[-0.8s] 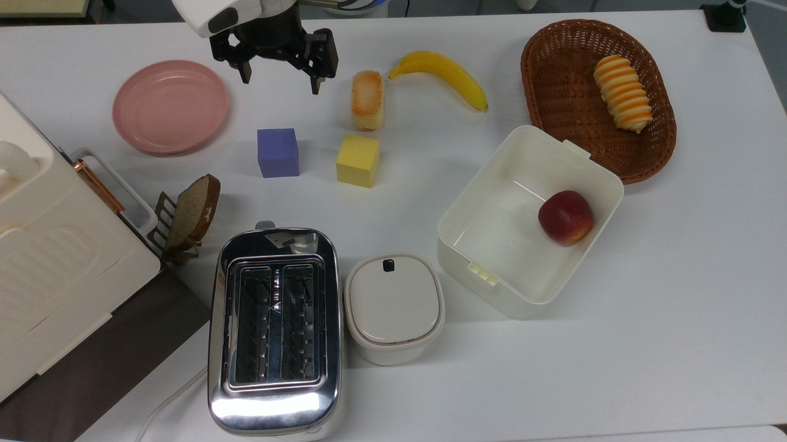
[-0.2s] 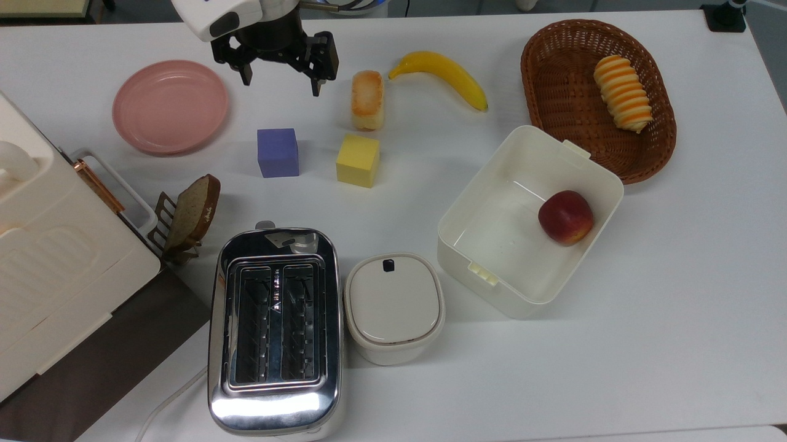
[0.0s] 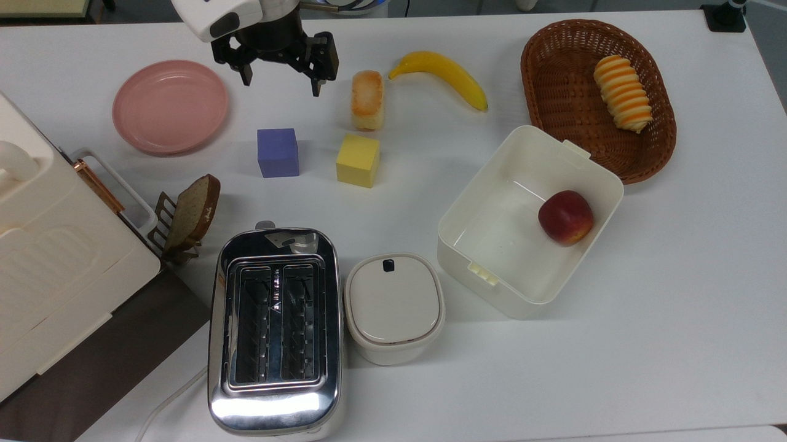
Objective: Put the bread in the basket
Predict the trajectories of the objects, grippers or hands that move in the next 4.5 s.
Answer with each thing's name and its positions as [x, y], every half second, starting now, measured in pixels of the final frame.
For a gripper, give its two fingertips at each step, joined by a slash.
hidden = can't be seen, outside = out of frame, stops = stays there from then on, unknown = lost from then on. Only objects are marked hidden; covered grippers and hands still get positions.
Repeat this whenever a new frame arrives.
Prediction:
golden oblong bread roll: [368, 99] [368, 99] [368, 99] [368, 99] [368, 104] [422, 79] [521, 68] [568, 103] [575, 121] [580, 120]
gripper: [252, 79]/[314, 89] [268, 65]/[328, 70] [319, 58]/[374, 55] [357, 85]/[405, 79] [356, 109]/[393, 106] [392, 82]/[405, 81] [522, 54]/[531, 55] [555, 85]/[583, 90] [506, 61]/[559, 74] [334, 57]/[394, 71]

